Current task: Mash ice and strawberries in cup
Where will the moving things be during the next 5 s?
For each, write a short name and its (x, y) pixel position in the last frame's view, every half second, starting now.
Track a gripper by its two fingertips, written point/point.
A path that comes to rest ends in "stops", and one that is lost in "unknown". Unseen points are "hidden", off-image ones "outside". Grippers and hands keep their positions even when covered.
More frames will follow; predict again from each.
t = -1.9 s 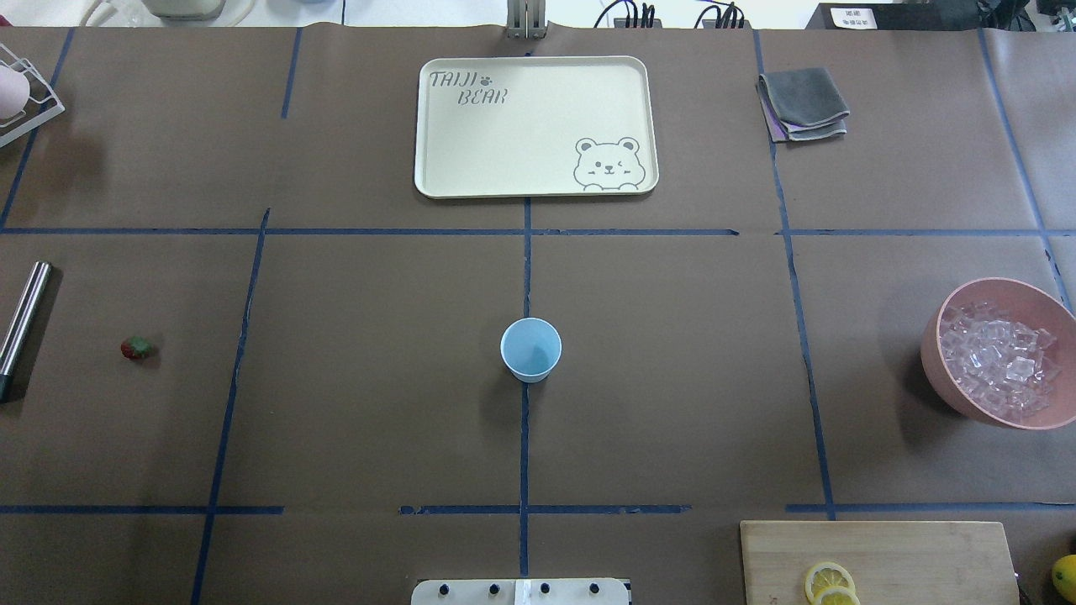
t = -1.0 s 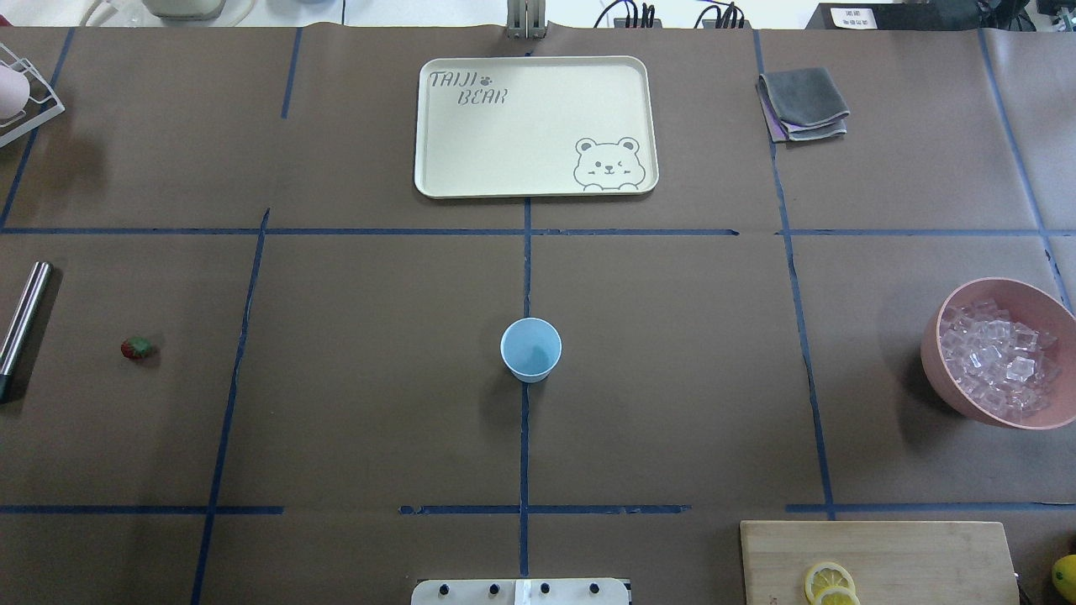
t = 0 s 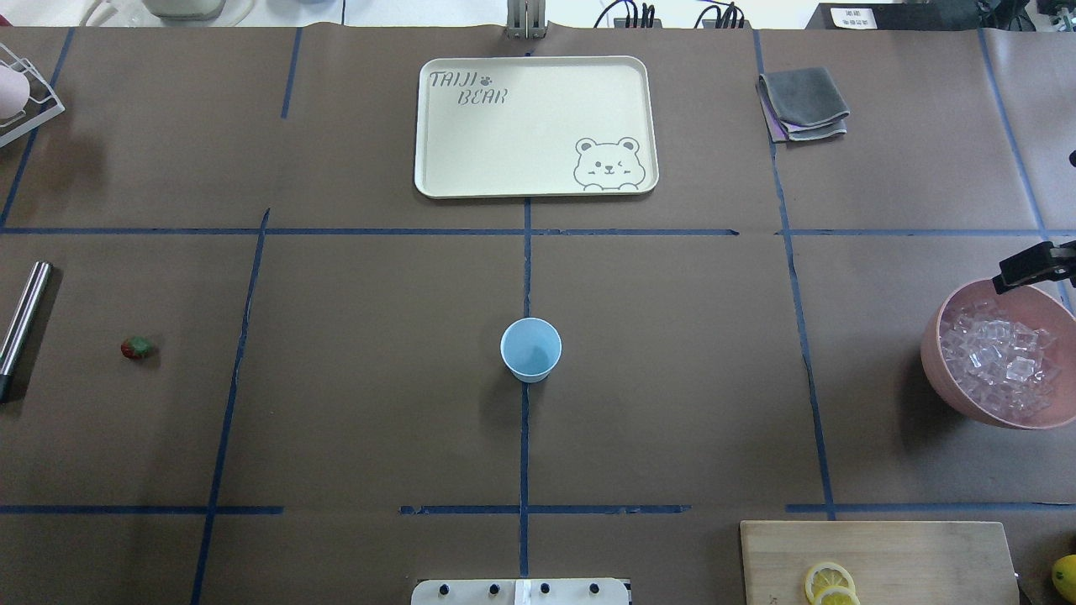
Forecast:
clear ice cube: (989, 326) (989, 326) (989, 326) (989, 326) (989, 326) (989, 326) (905, 297) (822, 269) hidden hidden hidden
robot's right gripper: (999, 288)/(1069, 281) (967, 307)/(1031, 298) (968, 321)/(1024, 311) (971, 330)/(1020, 321) (980, 336)/(1011, 331) (983, 323)/(999, 320) (943, 251)/(958, 247) (832, 256)/(847, 253) (648, 286)/(665, 285) (533, 319)/(551, 319) (520, 330)/(537, 330)

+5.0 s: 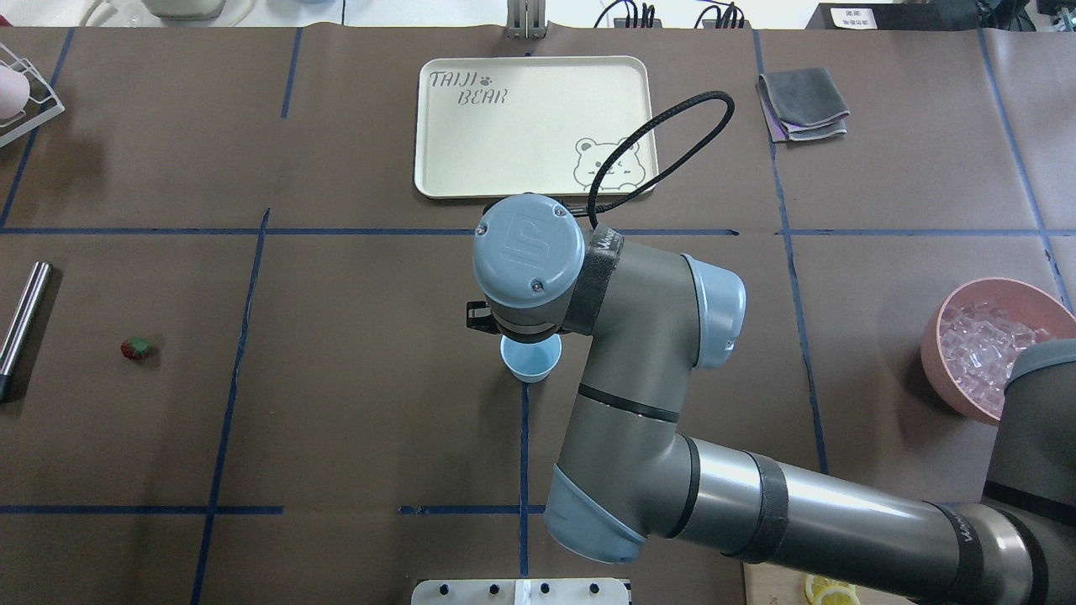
robot's right gripper: (520, 330)/(537, 330) (502, 335)/(559, 335) (529, 305)/(599, 305) (691, 287)/(763, 276) (875, 296)/(939, 272) (946, 321)/(998, 293) (965, 341)/(1011, 317) (958, 365)/(998, 343) (963, 372)/(1001, 351) (969, 368)/(989, 357) (972, 355)/(987, 347)

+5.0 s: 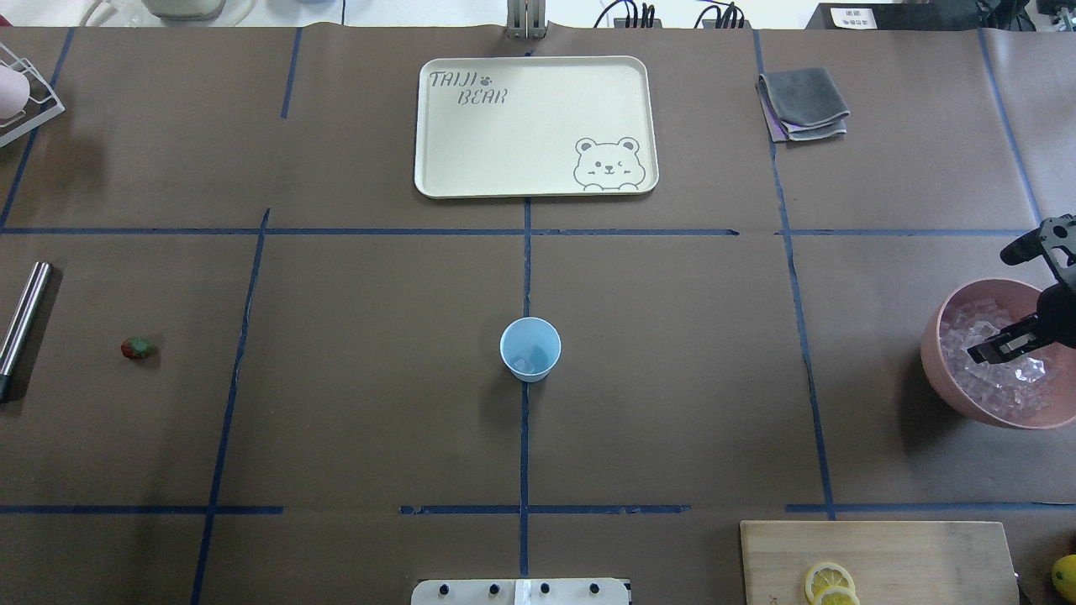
clear ice cube: (977, 356) (907, 320) (761, 280) (628, 295) (568, 323) (543, 348) (536, 355) stops
robot's right gripper: (972, 355)/(987, 347) (936, 307)/(953, 303) (760, 269)/(780, 270) (610, 290)/(631, 293) (521, 323)/(541, 327) (508, 331)/(539, 336) (498, 318)/(567, 329) (652, 278)/(727, 279) (858, 284)/(932, 269) (977, 319)/(1043, 302) (1016, 349)/outside

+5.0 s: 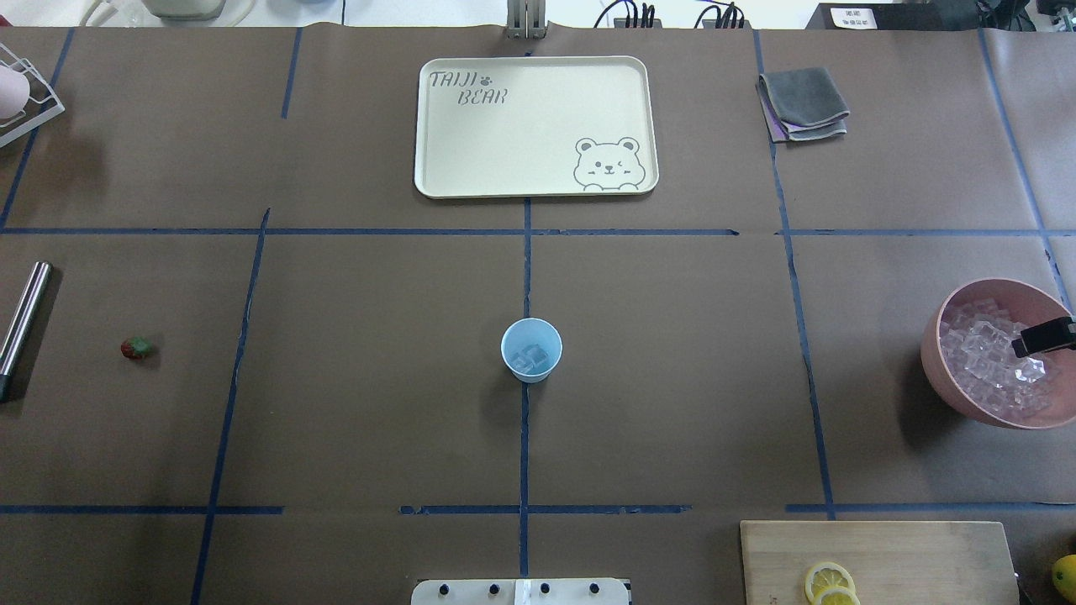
clear ice cube: (1029, 370) (1029, 370) (1029, 370) (1029, 370) (1029, 370) (1015, 355) (916, 321) (786, 281) hidden hidden hidden
robot's right gripper: (1016, 349)/outside (1024, 352)/outside (1018, 364)/(1061, 370) (1015, 373)/(1052, 377) (1019, 374)/(1051, 377) (1015, 364)/(1031, 365) (943, 288)/(958, 288) (789, 271)/(804, 270) (614, 300)/(631, 300) (527, 323)/(544, 324) (518, 337)/(543, 339)

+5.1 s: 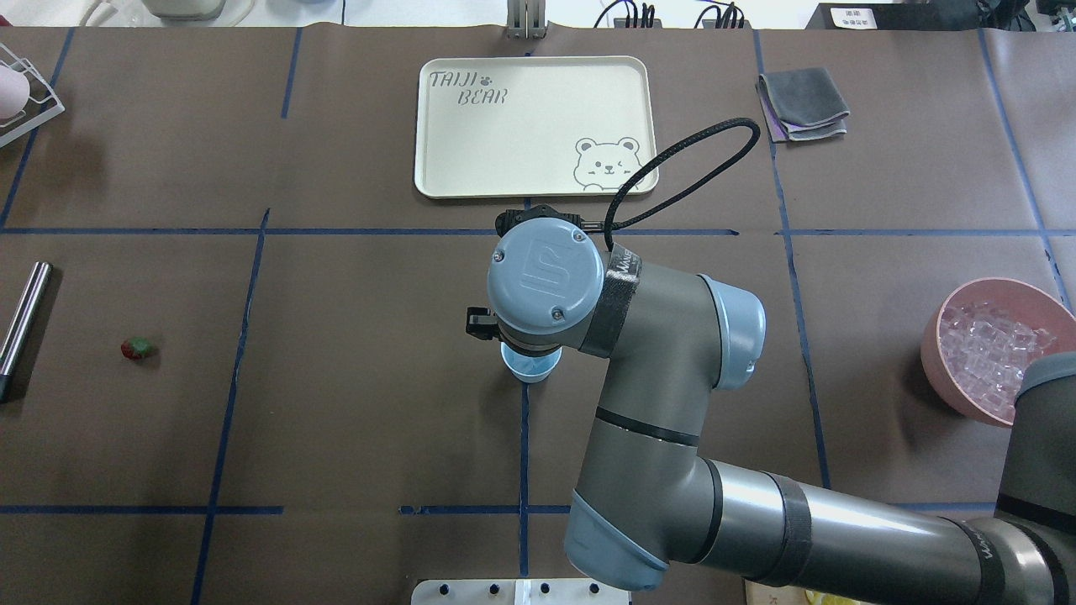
robot's left gripper: outside outside outside outside outside outside outside (28, 273)/(86, 287) (78, 314)/(138, 327) (91, 336)/(148, 349) (106, 340)/(162, 352)
robot's right gripper: (512, 336)/(549, 339) (497, 332)/(567, 337) (552, 269)/(623, 274) (733, 197)/(806, 195) (1006, 205)/(1073, 184) outside outside stops

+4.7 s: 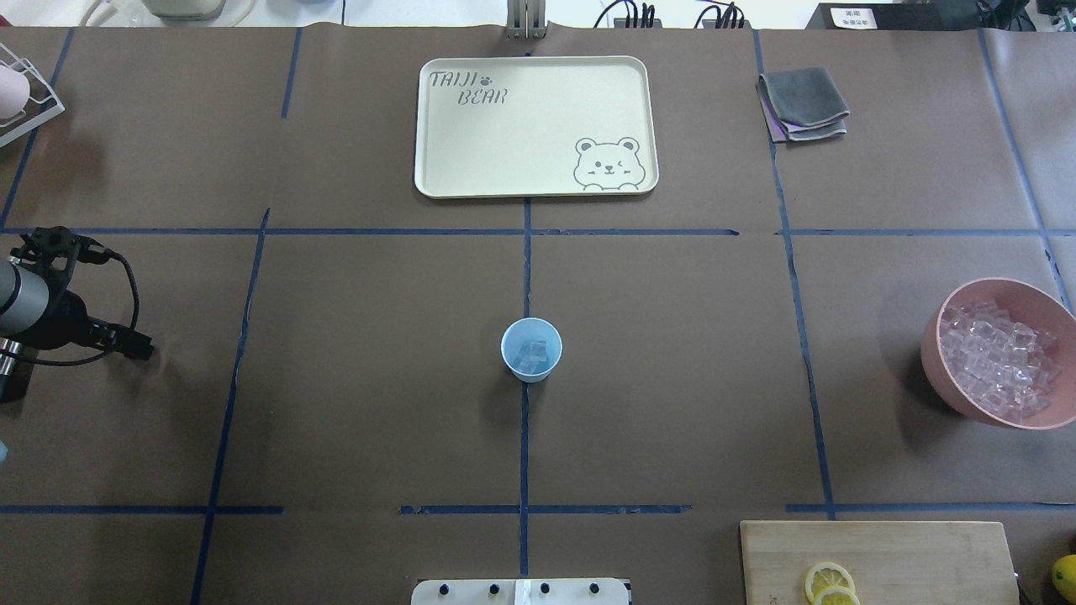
red strawberry: (136, 348) hidden hidden hidden hidden hidden (321, 304) hidden hidden hidden (534, 351)
robot's left gripper: (95, 340)/(152, 353) (116, 342)/(172, 353) (120, 345)/(175, 355) (138, 350)/(161, 354) (152, 337)/(172, 341) (236, 298)/(260, 299) (383, 324)/(408, 322) (507, 336)/(533, 332) (540, 340)/(564, 336) (529, 342)/(554, 339) (514, 344)/(571, 336)

